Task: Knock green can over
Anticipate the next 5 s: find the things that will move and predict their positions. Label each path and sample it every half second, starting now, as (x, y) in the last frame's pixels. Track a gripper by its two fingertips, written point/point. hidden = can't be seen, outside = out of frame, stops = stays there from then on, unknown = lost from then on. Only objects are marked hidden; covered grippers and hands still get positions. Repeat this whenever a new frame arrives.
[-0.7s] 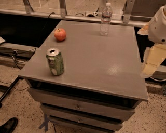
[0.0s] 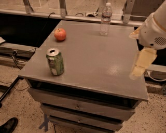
green soda can: (55, 62) (55, 62) (55, 62) (55, 62) (55, 62) (55, 62) (55, 62) (56, 60) (58, 57) (72, 46) (87, 43)
robot gripper: (133, 78)/(130, 36) (106, 78)/(107, 43) (84, 76)/(89, 45) (80, 76)/(86, 44) (71, 74)/(79, 43) (60, 72)/(70, 44) (52, 72)/(64, 47) (51, 66)/(61, 49) (51, 61)/(58, 51) (66, 51)/(72, 40) (80, 48)/(86, 37)

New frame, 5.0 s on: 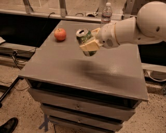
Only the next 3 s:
green soda can: (87, 43) (95, 46) (98, 49) (94, 53) (93, 55) stops
robot gripper: (80, 48)/(86, 37) (89, 51)/(93, 40) (92, 54)/(95, 43) (89, 59)/(91, 47) (88, 64)/(89, 47) (88, 68)/(89, 45) (90, 69)/(91, 40)

